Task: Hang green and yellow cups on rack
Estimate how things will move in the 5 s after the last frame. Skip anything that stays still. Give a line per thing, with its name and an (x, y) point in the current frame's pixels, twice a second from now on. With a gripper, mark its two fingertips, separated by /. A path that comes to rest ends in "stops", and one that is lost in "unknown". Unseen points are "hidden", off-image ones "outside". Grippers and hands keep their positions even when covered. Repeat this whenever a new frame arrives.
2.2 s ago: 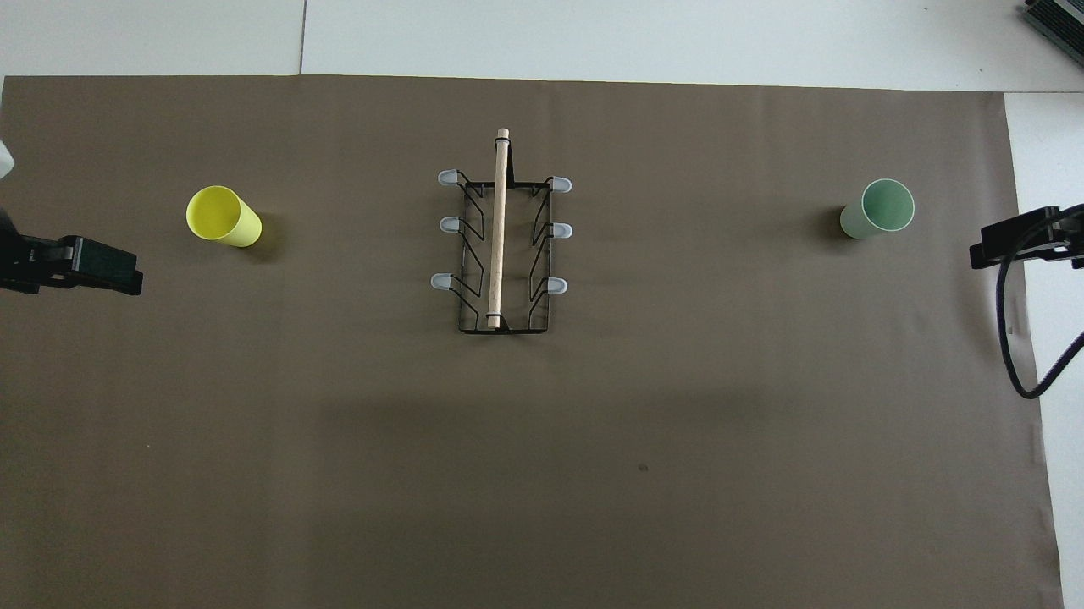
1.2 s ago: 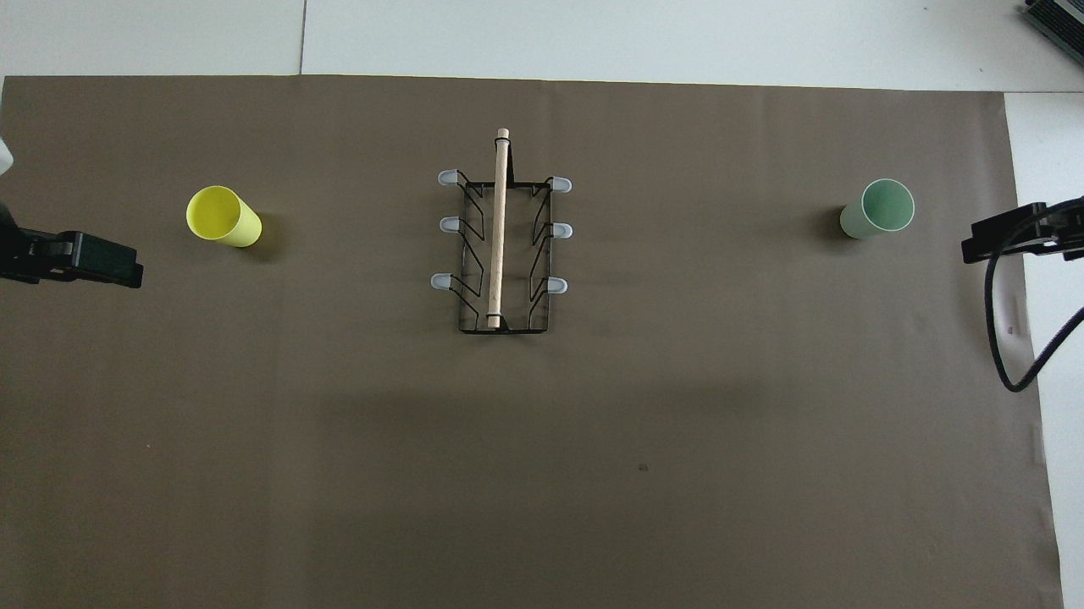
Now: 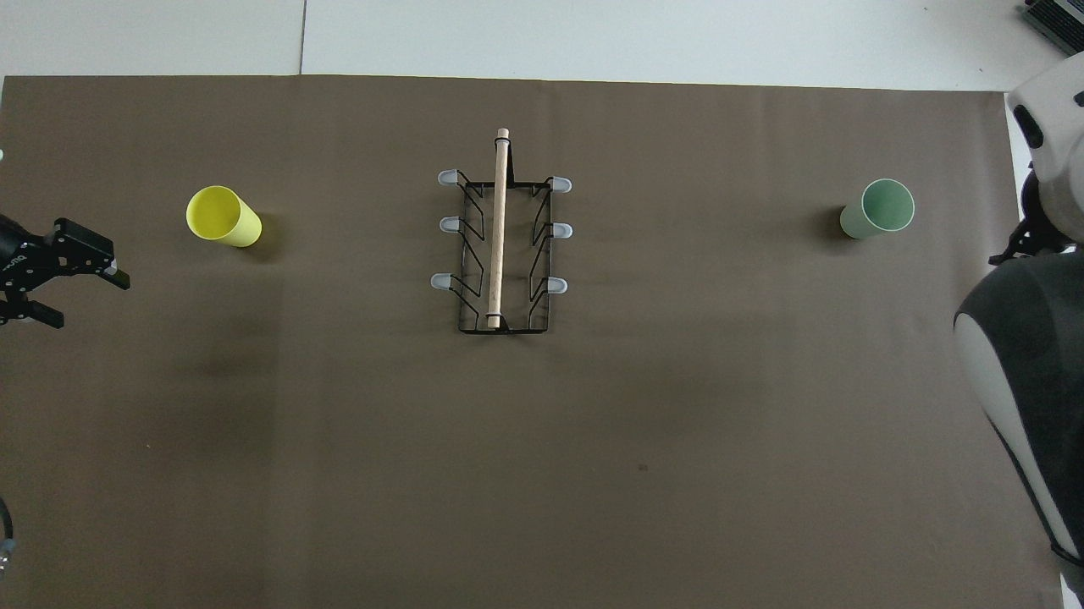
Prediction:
robot's left gripper: (124, 285)/(59, 319) (117, 234)/(93, 298) (111, 216)/(119, 279) (127, 226)/(150, 280) (142, 210)/(175, 261) (157, 208)/(193, 256) (171, 206)/(208, 253) (191, 199)/(229, 244) (202, 196)/(241, 239) (207, 195)/(247, 239) (217, 196)/(256, 239)
robot's right gripper: (1046, 173)/(1005, 261) (974, 158)/(981, 242) (852, 176)/(889, 237) (813, 217)/(845, 270) (817, 218)/(847, 268) (828, 214)/(857, 262) (845, 202)/(876, 248) (860, 198)/(892, 243) (878, 191)/(911, 235) (888, 192)/(912, 224) (867, 187)/(890, 218)

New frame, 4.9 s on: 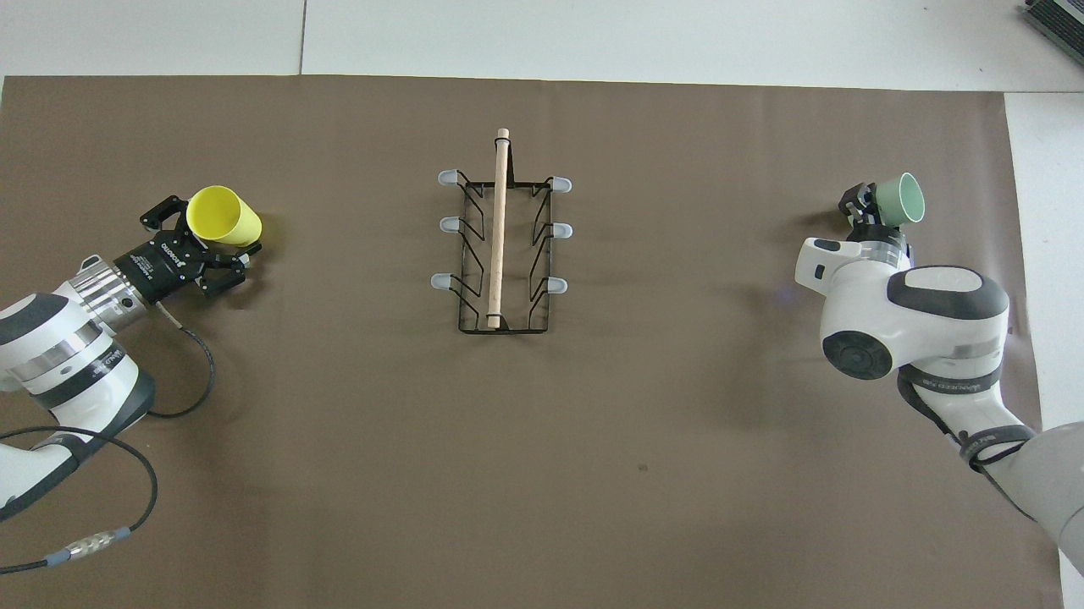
yellow cup: (224, 217) (227, 215) (224, 215) (207, 216) (177, 222) (110, 222) (57, 226) (19, 227) (8, 222) (6, 222) hidden
green cup: (891, 203) (885, 198) (851, 206) (817, 200) (783, 202) (720, 213) (681, 217) (608, 197) (561, 200) (549, 220) (551, 242)
robot's left gripper: (216, 197)/(256, 240) (227, 191)/(266, 232) (237, 193)/(264, 225) (212, 191)/(233, 228) (182, 198)/(190, 240) (116, 191)/(111, 233) (34, 198)/(16, 241) (18, 193)/outside outside outside outside
robot's right gripper: (868, 188)/(891, 219) (870, 179)/(881, 216) (829, 188)/(832, 229) (808, 172)/(804, 218) (768, 183)/(754, 233) (724, 201)/(699, 245) (677, 198)/(643, 233) (642, 163)/(602, 190) (569, 197)/(524, 219) (572, 217)/(527, 234) (575, 247)/(530, 264)

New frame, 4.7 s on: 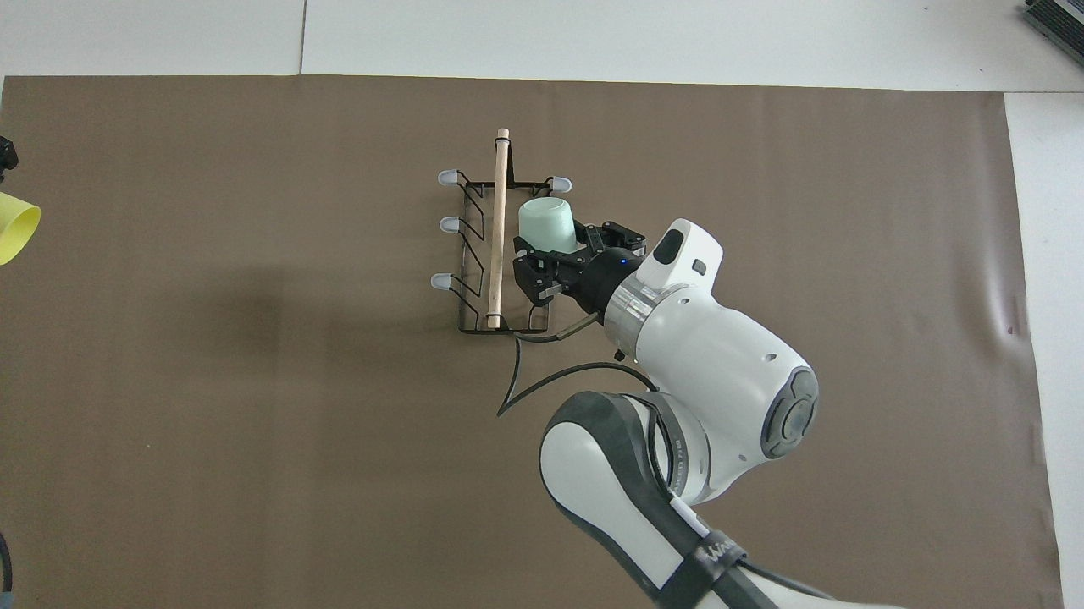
yellow cup: (3, 225) hidden hidden hidden hidden hidden hidden hidden (353, 249) (393, 271) (405, 278)
green cup: (549, 230) (553, 251) (556, 264) (556, 273) (554, 290) (554, 291) (554, 291) (554, 291) (554, 291) hidden hidden
robot's left gripper: outside outside (23, 212)/(1, 264) (76, 204)/(62, 258) (105, 202)/(94, 257) (177, 217)/(166, 271) (246, 227)/(233, 279) (327, 248)/(312, 296) (345, 224)/(337, 273) (388, 247)/(377, 295) (395, 252)/(383, 299)
robot's right gripper: (570, 233)/(525, 251) (571, 256)/(526, 272) (574, 262)/(530, 276) (584, 264)/(523, 283) (576, 254)/(514, 275) (641, 192)/(586, 231) (723, 167)/(684, 228) (766, 185)/(749, 254) (829, 180)/(828, 256) (895, 186)/(892, 270) (954, 204)/(943, 295)

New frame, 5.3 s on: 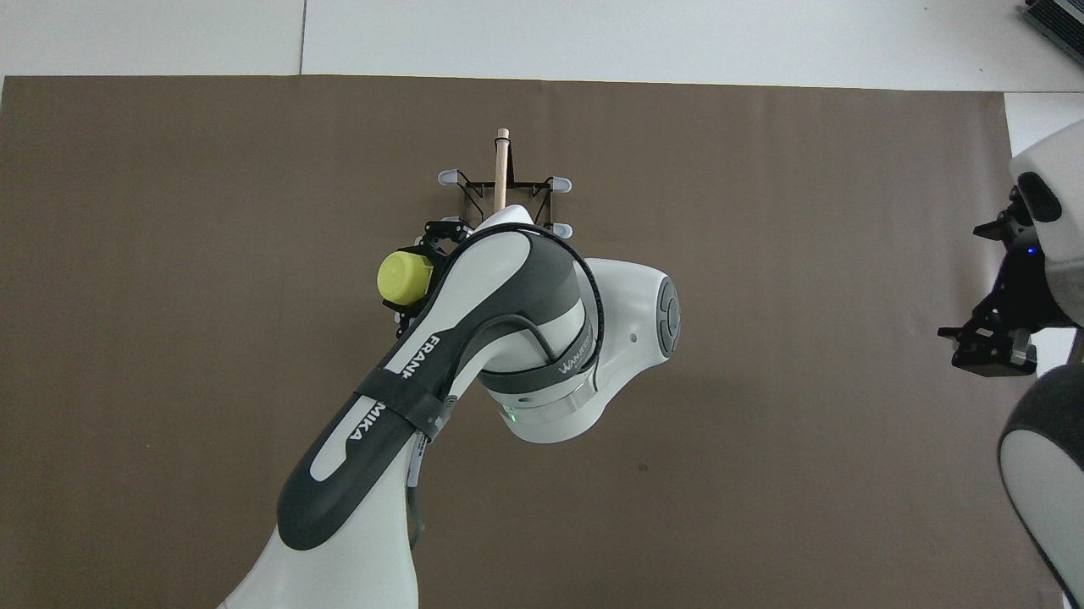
yellow cup: (408, 279) (419, 289) (431, 289) (451, 284) stops
robot's left gripper: (400, 253)/(388, 300) (414, 270)/(400, 314) (414, 256)/(400, 310) (416, 246)/(398, 315) (327, 196)/(305, 276) (221, 148)/(189, 224) (176, 129)/(125, 194) (158, 146)/(89, 185) (114, 237)/(23, 246) (120, 286)/(21, 288) (128, 291)/(32, 293)
robot's right gripper: (986, 240)/(953, 332) (957, 281)/(889, 346) (948, 281)/(869, 317) (942, 273)/(865, 301) (1007, 255)/(922, 281) outside/(998, 290) outside/(1004, 287) (1056, 267)/(964, 282) (1045, 266)/(952, 280) stops

